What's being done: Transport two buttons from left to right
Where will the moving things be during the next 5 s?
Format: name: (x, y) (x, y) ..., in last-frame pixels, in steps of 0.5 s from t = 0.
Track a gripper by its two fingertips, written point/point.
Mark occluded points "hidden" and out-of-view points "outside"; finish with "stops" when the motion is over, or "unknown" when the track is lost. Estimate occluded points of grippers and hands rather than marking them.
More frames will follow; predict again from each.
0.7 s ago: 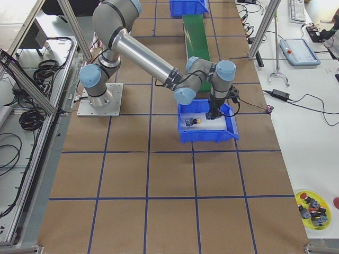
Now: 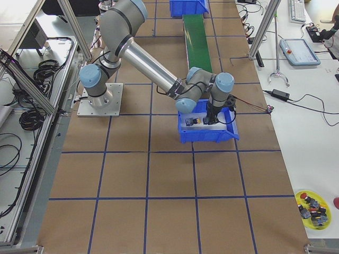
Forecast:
robot's right gripper: (208, 119)/(210, 125) (207, 120)/(209, 126) (208, 115)/(212, 129) (213, 105)/(216, 118) (208, 66)/(208, 79) (193, 33)/(193, 45) (184, 33)/(183, 44) stops

